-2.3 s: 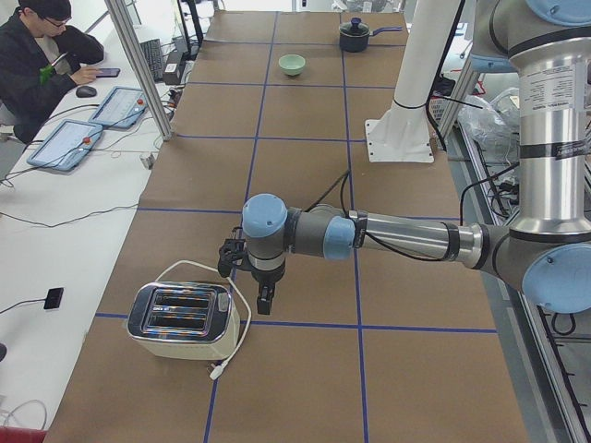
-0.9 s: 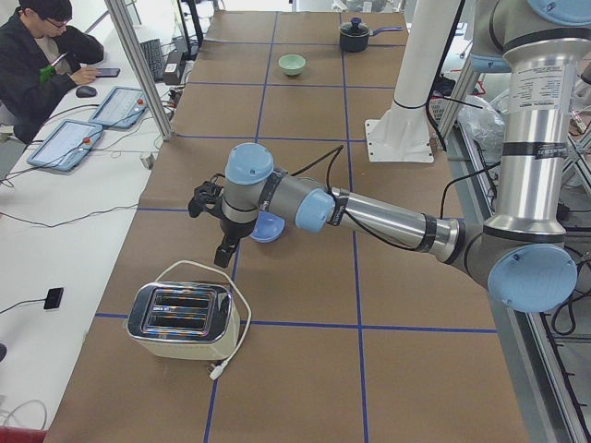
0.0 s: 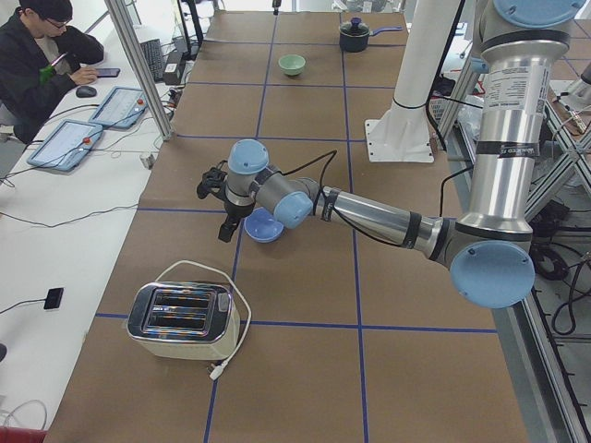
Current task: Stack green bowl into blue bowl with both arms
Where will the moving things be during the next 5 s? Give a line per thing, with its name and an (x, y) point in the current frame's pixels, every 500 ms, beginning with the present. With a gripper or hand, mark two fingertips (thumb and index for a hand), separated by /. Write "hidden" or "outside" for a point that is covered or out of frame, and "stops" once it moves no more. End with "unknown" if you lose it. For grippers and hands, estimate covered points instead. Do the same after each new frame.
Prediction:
blue bowl: (264, 226) (264, 226) (264, 226) (263, 220) (262, 213) (261, 188) (263, 154) (274, 145) (284, 135) (290, 130) (292, 131)
robot's left gripper: (226, 240)/(241, 216) (247, 252)/(256, 230) (249, 249)/(256, 231) (252, 241)/(254, 236) (253, 235)/(253, 234) (254, 202)/(254, 201) (267, 157)/(267, 157) (286, 142)/(286, 141) (289, 139)/(289, 138) stops
robot's right gripper: (276, 16)/(274, 10) (276, 27)/(275, 20) stops

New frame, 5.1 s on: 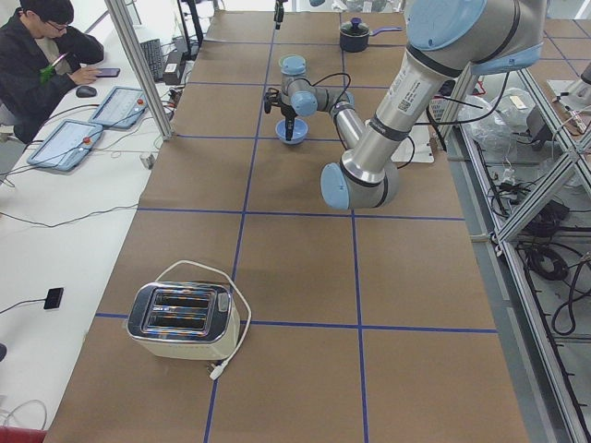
green bowl: (292, 65) (292, 65) (292, 65) (292, 65) (292, 65) (292, 65) (291, 64) (290, 64) (285, 69) (276, 79) (281, 94)
hand on the left: (93, 69)/(102, 71) (93, 69)/(101, 71) (92, 69)/(100, 72) (86, 69)/(93, 71) (68, 66)/(75, 69) (50, 64)/(57, 66) (41, 67)/(48, 69) (48, 79)/(55, 81) (52, 85)/(60, 88) stops
robot's left gripper: (288, 141)/(289, 131) (274, 146)/(278, 129) (239, 195)/(252, 175) (219, 295)/(238, 266) (230, 356)/(253, 322) (229, 356)/(253, 322) (233, 359)/(256, 324) (236, 361)/(258, 326) (238, 363)/(260, 328) (257, 353)/(266, 314) (256, 336)/(261, 299)
robot's right gripper: (278, 31)/(276, 23) (279, 31)/(277, 23) (282, 31)/(280, 24) (285, 36)/(283, 29) (291, 46)/(288, 38) (293, 58)/(290, 51) (293, 60)/(291, 56) (290, 59)/(290, 59) (277, 57)/(277, 57) (273, 72)/(273, 71) (285, 83)/(285, 82)

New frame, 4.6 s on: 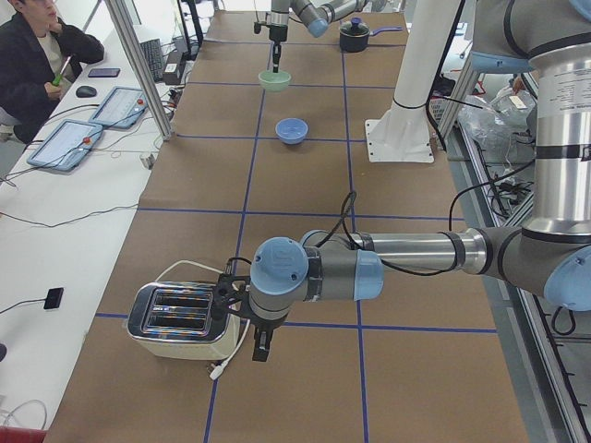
green bowl: (274, 80) (282, 96) (290, 112) (292, 121) (292, 125) stops
robot's left gripper: (258, 351)/(266, 311) (256, 335)/(261, 298) (255, 335)/(260, 298) (255, 334)/(261, 297) (255, 334)/(260, 297) (255, 334)/(260, 297) (255, 334)/(260, 297) (256, 335)/(261, 298) (256, 334)/(261, 297) (252, 320)/(257, 285) (251, 314)/(256, 280)
robot's right gripper: (275, 73)/(275, 73) (286, 85)/(286, 84) (292, 105)/(293, 104) (294, 114)/(294, 113) (292, 117)/(292, 116) (292, 118)/(292, 117) (292, 119)/(292, 119) (286, 114)/(287, 109) (265, 85)/(267, 75) (267, 44)/(266, 35) (292, 15)/(290, 7)

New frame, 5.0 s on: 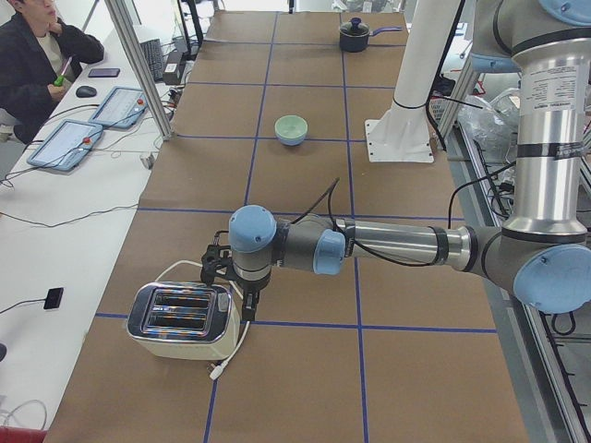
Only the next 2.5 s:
robot's left gripper: (251, 314)/(256, 280) (250, 313)/(256, 279) (258, 321)/(263, 287) (264, 325)/(268, 290) stops
robot's right gripper: (290, 16)/(289, 7) (303, 8)/outside stops

